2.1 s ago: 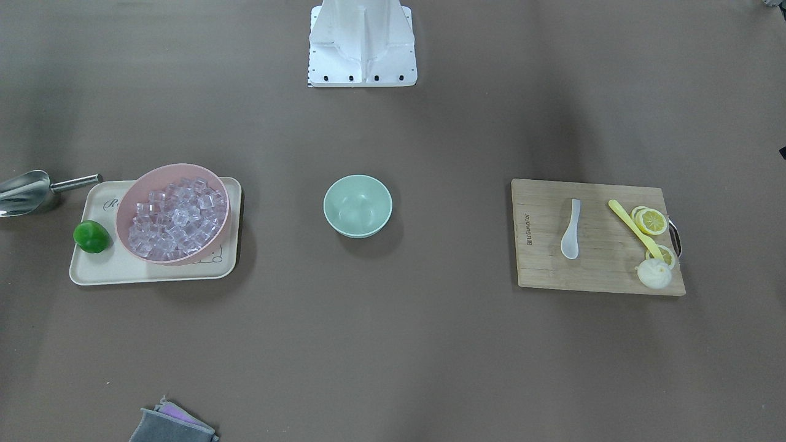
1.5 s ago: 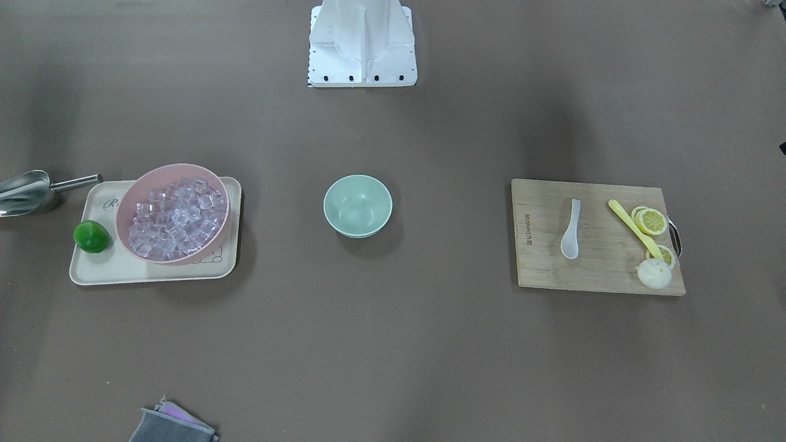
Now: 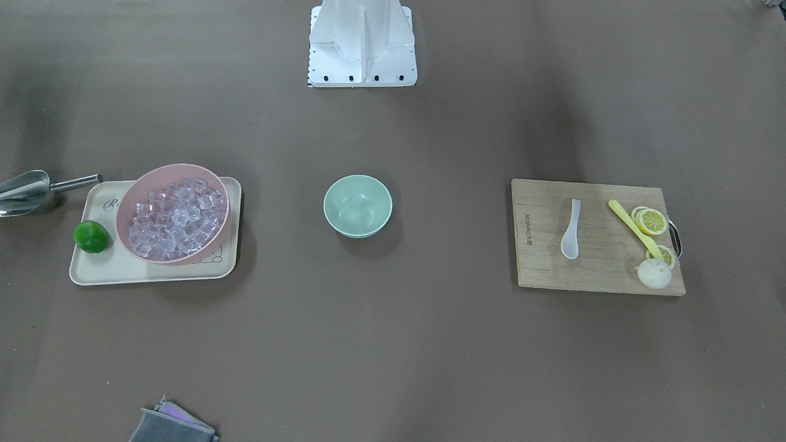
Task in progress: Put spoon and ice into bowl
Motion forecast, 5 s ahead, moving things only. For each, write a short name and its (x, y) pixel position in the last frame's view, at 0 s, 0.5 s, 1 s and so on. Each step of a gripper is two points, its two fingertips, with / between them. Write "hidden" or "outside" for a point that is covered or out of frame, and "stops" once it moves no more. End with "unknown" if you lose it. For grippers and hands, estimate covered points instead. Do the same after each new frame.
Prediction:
white spoon: (571, 231) (571, 231) (571, 231) (571, 231) (571, 231) (571, 231) (571, 231) (556, 230) (509, 227) (461, 223) (416, 218)
robot's left gripper: outside outside outside outside/(767, 170) (729, 209)/(687, 197) (624, 224)/(592, 213) (590, 231)/(567, 223) (582, 232)/(565, 226) (566, 226)/(558, 223) (501, 227)/(493, 224) (417, 208)/(408, 205)
robot's right gripper: outside outside outside outside (17, 178)/outside (108, 188)/(55, 197) (147, 190)/(96, 198) (156, 190)/(105, 197) (166, 192)/(115, 198) (177, 202)/(127, 207) (183, 206)/(132, 211)

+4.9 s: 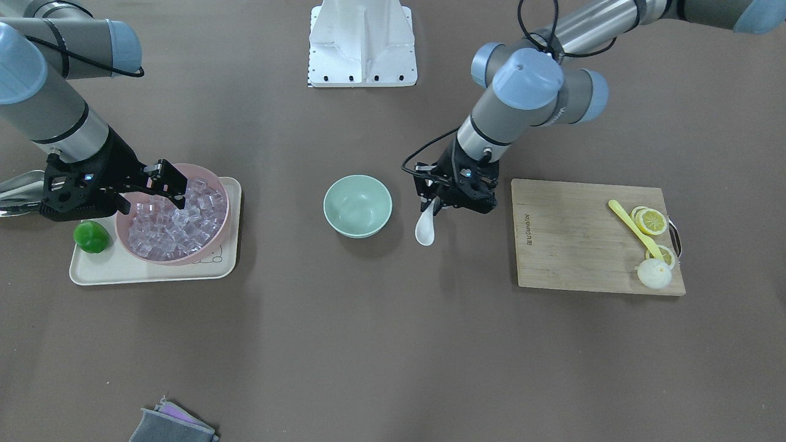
white spoon: (426, 221) (386, 209) (367, 201) (363, 198) stops
clear ice cube: (182, 217) (182, 217) (182, 217) (182, 217) (182, 217) (183, 216) (193, 214) (249, 209) (306, 204) (334, 211) (360, 219)
robot's left gripper: (432, 213)/(424, 210) (389, 198)/(381, 195) (370, 195)/(354, 189) (400, 193)/(356, 174) (466, 200)/(422, 179) (475, 202)/(431, 180) (490, 206)/(445, 184) (619, 209)/(575, 187) (731, 187)/(689, 172) (760, 182)/(718, 169) (782, 184)/(740, 174)
robot's right gripper: (182, 206)/(131, 210) (185, 207)/(135, 212) (189, 212)/(140, 216) (196, 222)/(152, 225) (196, 223)/(167, 224) (191, 219)/(176, 219) (193, 212)/(182, 213) (221, 207)/(209, 207) (313, 205)/(301, 205) (353, 212)/(341, 212) (344, 207)/(304, 207)

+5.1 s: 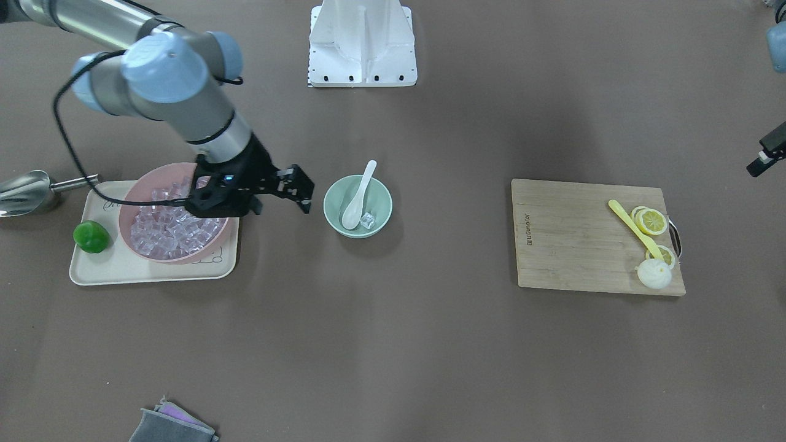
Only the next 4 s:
robot's left gripper: outside/(751, 173) outside/(780, 165) outside/(782, 157) outside/(782, 152) outside/(784, 145) outside outside stops
robot's right gripper: (307, 211)/(263, 213) (113, 227)/(62, 234) outside outside outside outside outside outside outside

